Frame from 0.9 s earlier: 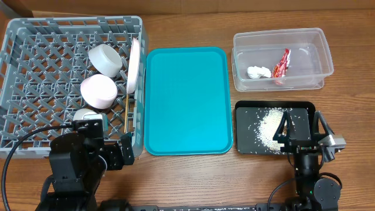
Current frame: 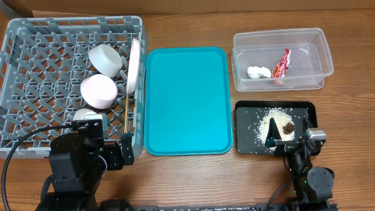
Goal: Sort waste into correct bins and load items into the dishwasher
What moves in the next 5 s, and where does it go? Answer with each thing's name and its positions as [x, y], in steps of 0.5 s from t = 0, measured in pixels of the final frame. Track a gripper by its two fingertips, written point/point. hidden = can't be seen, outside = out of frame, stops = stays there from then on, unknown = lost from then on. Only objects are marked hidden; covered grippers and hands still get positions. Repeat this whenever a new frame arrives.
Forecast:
robot's left gripper: [95, 137]/[130, 135] [95, 137]/[130, 135] [95, 137]/[130, 135] [95, 141]/[129, 139] [99, 131]/[132, 130] [96, 120]/[130, 119] [106, 118]/[138, 121] [112, 122]/[143, 125] stops

